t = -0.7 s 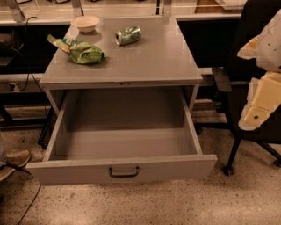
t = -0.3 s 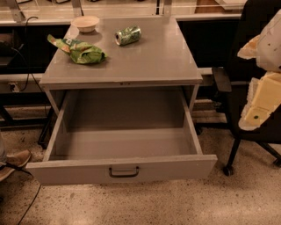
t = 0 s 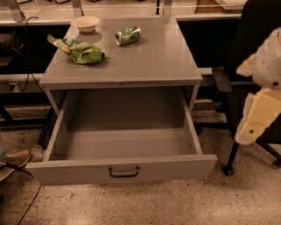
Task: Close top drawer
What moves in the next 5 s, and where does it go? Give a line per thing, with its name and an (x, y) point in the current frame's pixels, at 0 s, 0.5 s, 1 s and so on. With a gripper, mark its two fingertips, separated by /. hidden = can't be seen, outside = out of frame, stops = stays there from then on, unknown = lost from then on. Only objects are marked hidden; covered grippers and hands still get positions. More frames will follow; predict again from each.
grey top drawer: (123, 134) (123, 134) (123, 134) (123, 134) (123, 134) (123, 134) (123, 131) (123, 128) (123, 124) (125, 114) (124, 107)
robot gripper with yellow fingers: (241, 141)/(238, 72) (234, 162)/(235, 97) (230, 175)/(233, 111) (225, 186)/(229, 128) (214, 205)/(222, 158) (202, 196)/(212, 163) (190, 187)/(201, 160) (179, 176)/(189, 154) (169, 166)/(178, 148) (157, 150)/(167, 133) (150, 134)/(158, 121)

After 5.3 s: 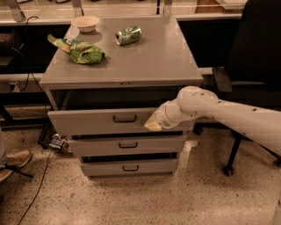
robot gripper with yellow fingers: (146, 126)/(153, 115) (146, 124)/(153, 114) (147, 123)/(155, 113) (147, 123)/(155, 113) (147, 123)/(155, 113) (147, 123)/(155, 113) (147, 123)/(155, 113) (146, 127)/(153, 114) (142, 136)/(148, 116) (143, 139)/(151, 114) (148, 133)/(154, 116)

